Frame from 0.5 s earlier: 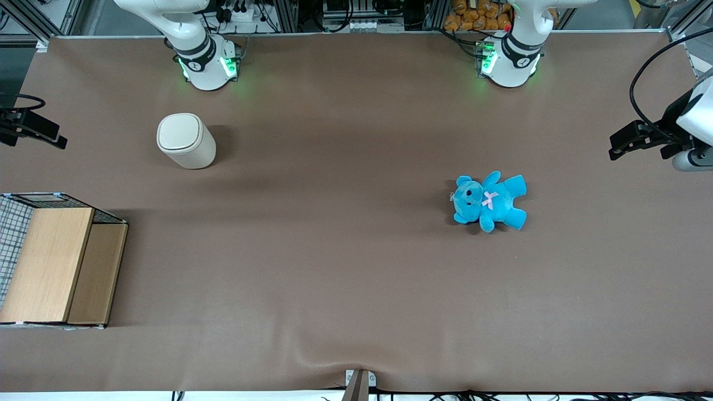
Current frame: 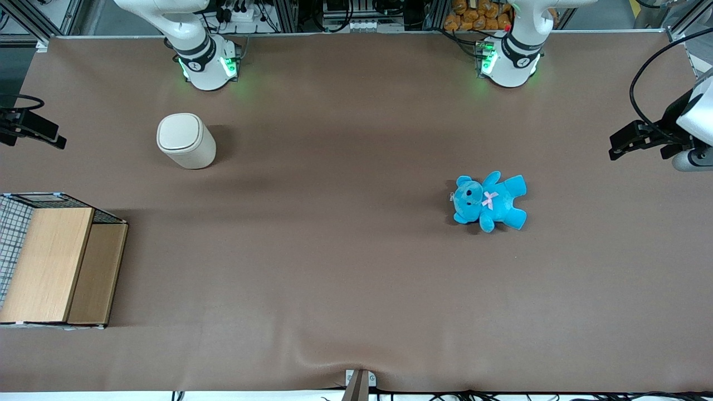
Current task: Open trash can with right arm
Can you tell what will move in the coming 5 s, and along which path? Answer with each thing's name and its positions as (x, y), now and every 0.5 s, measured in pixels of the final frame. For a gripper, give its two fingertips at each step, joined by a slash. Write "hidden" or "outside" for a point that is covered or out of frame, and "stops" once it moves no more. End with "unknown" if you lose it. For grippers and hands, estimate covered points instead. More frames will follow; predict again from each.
left gripper: (66, 140)/(64, 148) (92, 132)/(90, 141) (118, 124)/(117, 134) (139, 128)/(138, 137) (159, 132)/(158, 140) (177, 136)/(176, 143) (176, 138)/(175, 145) (176, 138)/(175, 145) (145, 143)/(143, 150) (111, 148)/(110, 155) (79, 142)/(76, 150)

